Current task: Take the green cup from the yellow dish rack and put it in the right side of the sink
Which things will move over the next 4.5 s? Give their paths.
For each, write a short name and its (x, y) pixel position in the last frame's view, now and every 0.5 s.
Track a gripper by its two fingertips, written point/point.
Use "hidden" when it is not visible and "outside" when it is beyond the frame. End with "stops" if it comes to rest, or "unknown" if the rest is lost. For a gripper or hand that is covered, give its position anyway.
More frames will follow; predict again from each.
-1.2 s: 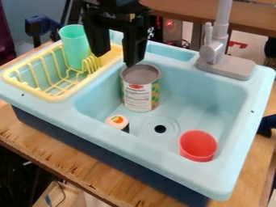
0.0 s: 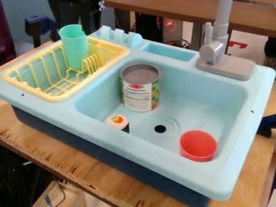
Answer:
green cup: (75, 47) (75, 47) (75, 47) (74, 47) (69, 43) (93, 32) (131, 34) (172, 61) (199, 93) (213, 106)
black robot gripper: (66, 26)/(91, 33) (69, 32)/(93, 39) (72, 40)/(94, 48) (77, 45)/(88, 49) (75, 40)/(79, 42) (98, 30)/(103, 32) (136, 33)/(141, 35) (177, 62)/(182, 64) (204, 94)/(209, 98) (220, 110)/(225, 113)

